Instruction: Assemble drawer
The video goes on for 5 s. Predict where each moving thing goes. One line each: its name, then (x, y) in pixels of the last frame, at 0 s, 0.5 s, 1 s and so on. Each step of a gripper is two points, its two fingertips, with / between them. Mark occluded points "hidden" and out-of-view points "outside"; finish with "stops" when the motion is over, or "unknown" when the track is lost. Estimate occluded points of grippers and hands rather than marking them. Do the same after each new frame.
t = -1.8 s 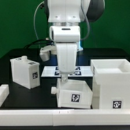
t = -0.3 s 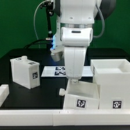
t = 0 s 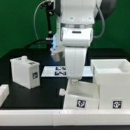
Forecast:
large white drawer with knob: (82, 96) (82, 97) (85, 99) (85, 99) (84, 101) (84, 101) (89, 100) (102, 99) (103, 100) stops
gripper: (75, 83)/(75, 82) (74, 83)/(74, 83) (77, 85)/(77, 84) (77, 85)/(77, 84) (71, 84)/(72, 75) (53, 95)/(56, 84) (62, 97)/(65, 86) (82, 94)/(85, 83) (76, 93)/(79, 83) (60, 96)/(64, 85) (66, 97)/(70, 86)

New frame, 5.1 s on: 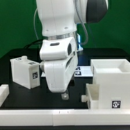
large white drawer with knob: (103, 100) (103, 100) (108, 100) stops
gripper: (66, 97)/(70, 86) (76, 97)/(79, 87) (83, 97)/(87, 87) (72, 95)/(78, 86) (71, 94)/(77, 85) (71, 94)/(77, 85) (61, 75)/(70, 69) (60, 75)/(70, 69) (50, 66)/(62, 61) (46, 65)/(59, 61) (42, 63)/(55, 59)

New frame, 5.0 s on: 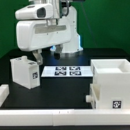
gripper: (42, 63)/(55, 59) (50, 69)/(57, 66) (50, 70)/(57, 67) (53, 69)/(54, 68) (53, 69)/(54, 68) (60, 69)/(62, 67) (70, 71)/(68, 69) (67, 72)/(67, 71) (69, 73)/(64, 73) (61, 73)/(54, 73) (58, 76)/(53, 74)

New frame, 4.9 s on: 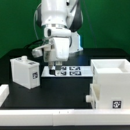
small white drawer with knob: (25, 72) (25, 72) (25, 72) (25, 72) (25, 72) (24, 72) (28, 70) (35, 53) (30, 52) (45, 64) (37, 69)
gripper: (57, 75)/(52, 74) (71, 78)/(66, 76) (58, 75)/(52, 73) (50, 72)/(45, 70) (34, 74)/(30, 71) (33, 73)/(32, 72) (32, 71)/(32, 71) (33, 52)/(33, 52) (26, 52)/(27, 52) (39, 66)/(39, 65) (31, 71)/(32, 70)

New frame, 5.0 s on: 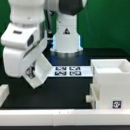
small white drawer with knob: (37, 69) (35, 74) (31, 82) stops
gripper: (31, 71)/(32, 70) (28, 78)/(29, 78) (26, 80)/(30, 76) (23, 84)/(32, 73) (23, 71)/(31, 61) (22, 69)/(31, 59) (23, 68)/(28, 59) (20, 69)/(25, 61) (29, 67)/(32, 61) (29, 68)/(33, 61) (30, 69)/(33, 61)

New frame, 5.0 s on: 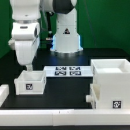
small white drawer with knob: (31, 82) (31, 82) (31, 82) (31, 82) (29, 82) (25, 82) (22, 82) (21, 82) (19, 81) (16, 79) (26, 75)
gripper: (30, 69)/(33, 61) (23, 68)/(27, 60) (23, 68)/(27, 60) (27, 71)/(31, 62) (22, 75)/(27, 67) (21, 77)/(27, 68) (12, 73)/(17, 67) (14, 77)/(18, 69) (15, 75)/(16, 72) (15, 73)/(16, 72) (40, 65)/(40, 64)

